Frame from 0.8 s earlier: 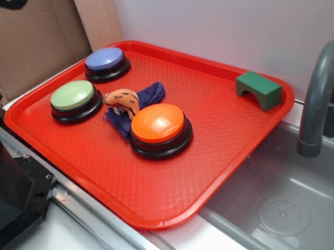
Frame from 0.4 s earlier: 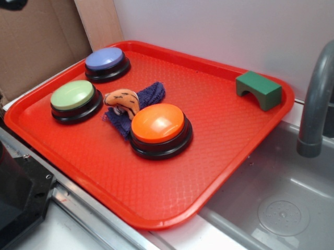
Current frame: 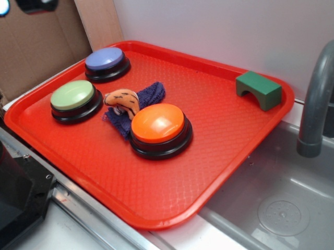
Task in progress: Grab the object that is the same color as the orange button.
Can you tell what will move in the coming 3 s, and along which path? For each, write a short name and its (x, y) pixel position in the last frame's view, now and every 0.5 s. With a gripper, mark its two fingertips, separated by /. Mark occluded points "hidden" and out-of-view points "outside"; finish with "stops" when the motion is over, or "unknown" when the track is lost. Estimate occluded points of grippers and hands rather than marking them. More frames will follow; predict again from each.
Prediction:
orange striped plush toy: (123, 103) (123, 103) (123, 103) (125, 104) (127, 104) (111, 81) (82, 42)
robot's right gripper: (6, 18)/(45, 14) (57, 52)/(103, 35) (102, 97)/(141, 82) (110, 118)/(147, 105) (114, 122)/(147, 111) (110, 102)/(136, 96) (94, 55)/(118, 54)

